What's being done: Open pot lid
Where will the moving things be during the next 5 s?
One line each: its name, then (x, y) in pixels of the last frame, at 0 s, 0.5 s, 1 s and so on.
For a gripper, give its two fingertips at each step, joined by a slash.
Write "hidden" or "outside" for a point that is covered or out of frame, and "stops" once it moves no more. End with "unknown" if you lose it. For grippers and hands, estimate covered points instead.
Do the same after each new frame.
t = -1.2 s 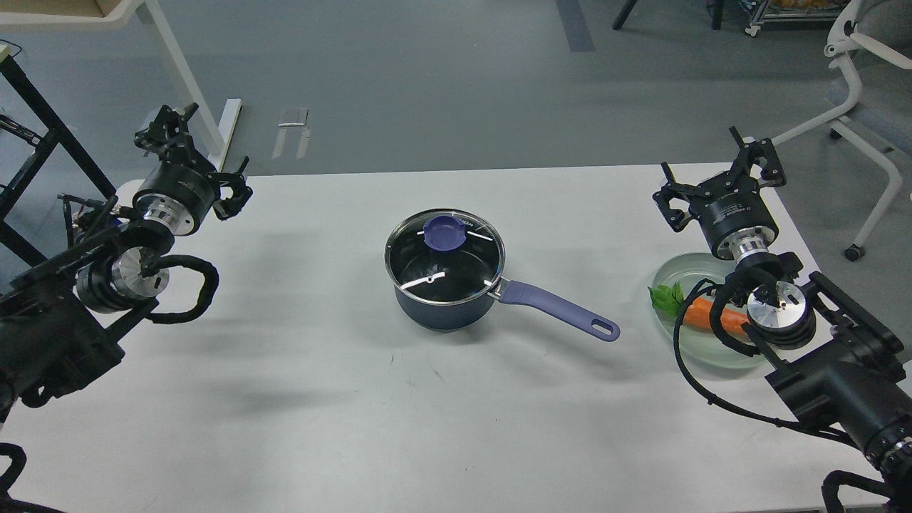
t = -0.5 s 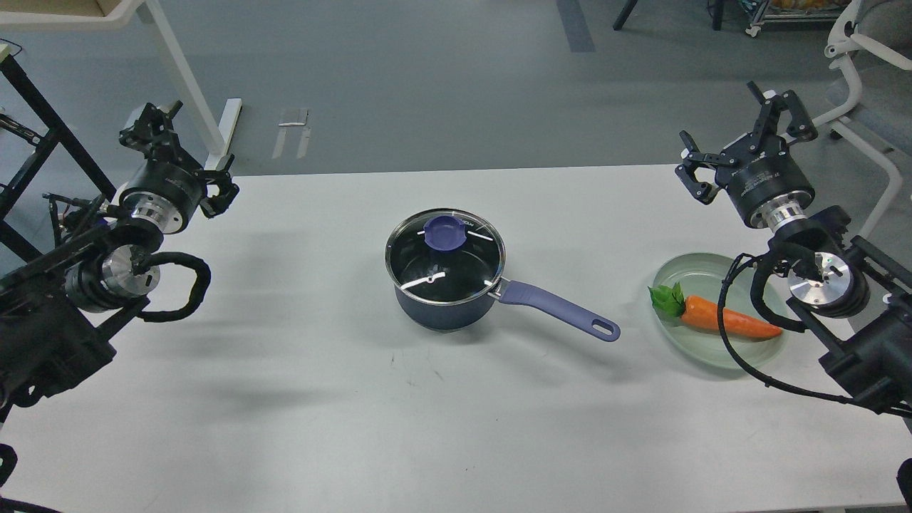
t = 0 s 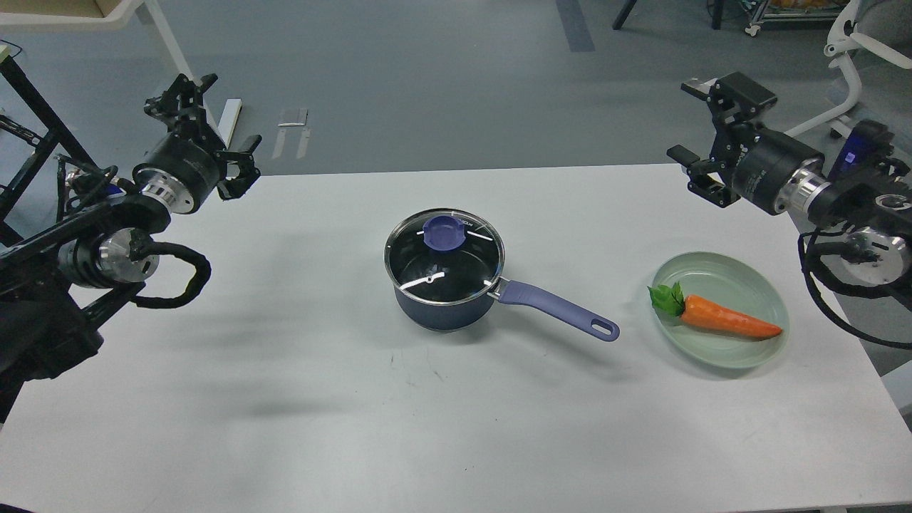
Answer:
robot's left gripper: (215, 79)/(255, 135) (260, 88)/(288, 145) (287, 99)/(320, 154) (270, 96)/(304, 151) (275, 93)/(308, 148) (273, 91)/(306, 146) (274, 89)/(307, 145) (323, 56)/(327, 113) (452, 125)/(417, 144) (457, 227)/(417, 196) (469, 252)/(434, 219)
robot's right gripper: (691, 82)/(676, 144) (572, 142)/(609, 160) (537, 257)/(577, 233) (531, 305)/(561, 278) (535, 314)/(558, 293) (539, 327)/(557, 307) (542, 320)/(554, 307) (542, 313)/(549, 305) (537, 316)/(544, 307) stops

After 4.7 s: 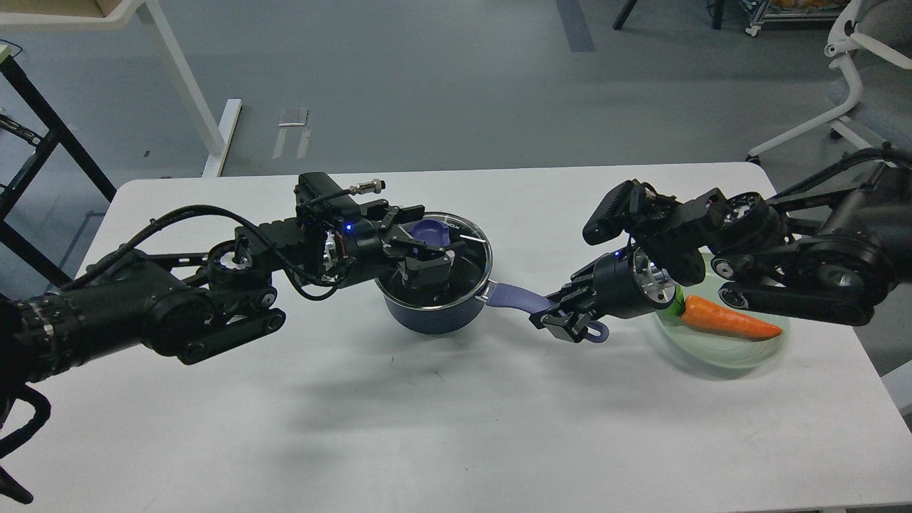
glass lid with blue knob: (432, 259) (428, 261) (432, 255) (332, 228) (241, 278) (220, 291) (222, 293) stops
robot's left gripper: (462, 248)/(425, 214) (458, 247)/(433, 224) (457, 244)/(441, 228) (354, 195)/(336, 181) (259, 266)/(240, 255) (241, 276)/(219, 265) (247, 282)/(209, 263) (243, 241)/(195, 228) (223, 111)/(190, 137) (219, 55)/(226, 108) (211, 45)/(240, 101)
robot's right gripper: (538, 318)/(544, 310) (533, 319)/(539, 310) (535, 314)/(541, 305) (536, 313)/(543, 304) (540, 310)/(546, 301) (538, 305)/(544, 296) (538, 308)/(546, 296) (535, 315)/(553, 291) (533, 255)/(568, 223) (606, 92)/(639, 110) (730, 32)/(714, 91)

